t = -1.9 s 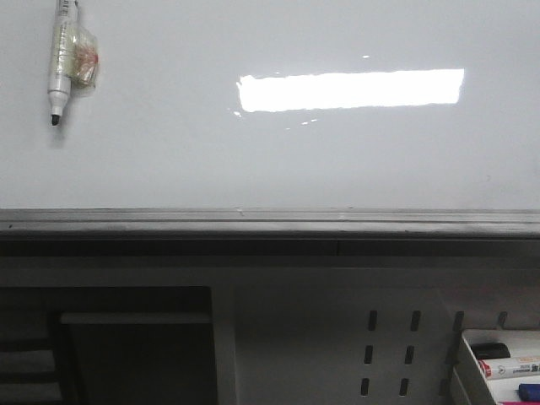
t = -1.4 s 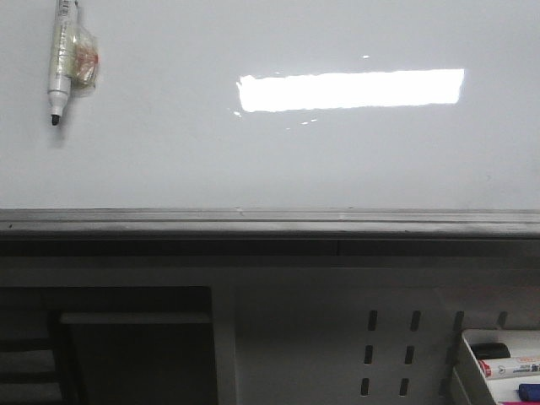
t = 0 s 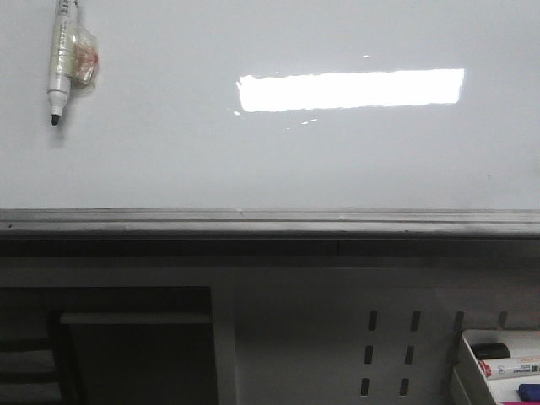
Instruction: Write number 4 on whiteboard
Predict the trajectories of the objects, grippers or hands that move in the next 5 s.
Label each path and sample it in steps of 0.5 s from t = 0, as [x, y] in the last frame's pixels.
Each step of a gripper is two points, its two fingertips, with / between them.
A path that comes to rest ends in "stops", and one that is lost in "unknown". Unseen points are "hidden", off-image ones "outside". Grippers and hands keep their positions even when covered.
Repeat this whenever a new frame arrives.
white marker with taped red magnet: [69, 52] [69, 52] [69, 52] [69, 52] [73, 54] [78, 55] [129, 68] [239, 89] [292, 100] stops
left gripper: outside outside outside outside outside [91, 62]/[84, 68] [139, 81]/[133, 79] [240, 118]/[232, 108] [286, 137]/[277, 125] stops
right gripper: outside outside outside outside outside outside [525, 30]/[534, 61] [481, 19]/[493, 44] [411, 31]/[421, 38] [348, 53]/[362, 53] [295, 59]/[326, 76]

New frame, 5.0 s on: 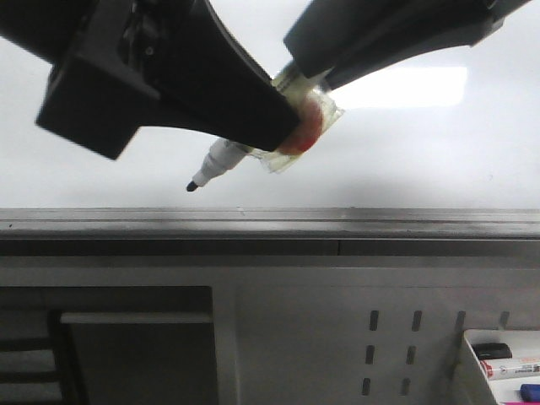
white marker with taped red magnet: [293, 100] [286, 87] [280, 67] [272, 37] [264, 21] [253, 61] [283, 36] [272, 75] [251, 40] [205, 39] [224, 55]
left gripper: [286, 135]/[278, 123] [265, 90]/[258, 82] [253, 62]/[246, 57] outside outside outside outside outside outside [128, 40]/[120, 39] [189, 94]/[182, 84]
right gripper: [295, 59]/[326, 76] [297, 42]/[327, 61] [299, 32]/[327, 52] outside outside [247, 46]/[272, 51] [291, 15]/[316, 20] [275, 55]/[300, 60] [264, 13]/[291, 25] [235, 0]/[263, 13] [251, 8]/[279, 22]

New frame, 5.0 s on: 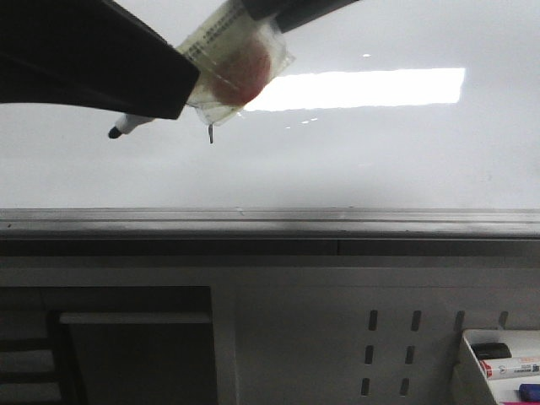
white marker with taped red magnet: [224, 55] [224, 65] [223, 81] [222, 95] [183, 78] [18, 11] [39, 33] [95, 48] stops
left gripper: [189, 94]/[182, 84] [191, 110]/[184, 98] [193, 123]/[187, 109] [195, 126]/[189, 112] [196, 123]/[190, 110] outside [44, 36]/[33, 42] [118, 12]/[99, 59] outside outside outside
right gripper: [251, 8]/[279, 22] [248, 15]/[279, 29] [242, 29]/[276, 45] [233, 42]/[273, 61] [225, 35]/[277, 59] outside outside outside outside outside outside

